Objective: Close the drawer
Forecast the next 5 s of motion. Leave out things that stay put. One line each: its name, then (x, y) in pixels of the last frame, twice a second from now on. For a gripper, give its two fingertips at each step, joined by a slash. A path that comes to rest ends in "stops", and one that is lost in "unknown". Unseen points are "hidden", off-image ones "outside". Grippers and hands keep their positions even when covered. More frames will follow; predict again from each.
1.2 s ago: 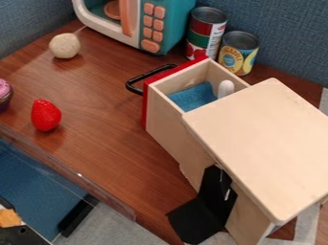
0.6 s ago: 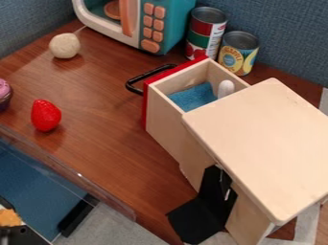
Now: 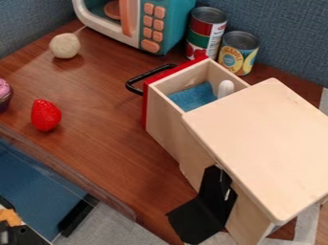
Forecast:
wooden drawer with red front: (194, 106) (194, 106) (194, 106) (194, 106) (194, 107) (196, 107) (204, 114) (216, 122) (227, 132) (239, 142) (241, 144)
black robot gripper: outside (69, 44)/(80, 27) (88, 68)/(101, 50) (100, 93)/(118, 74) (111, 104)/(130, 85) (120, 103)/(138, 89) (132, 110)/(149, 97) (138, 121)/(158, 106) (141, 134)/(162, 115) (149, 151)/(169, 130) (131, 104)/(145, 91)

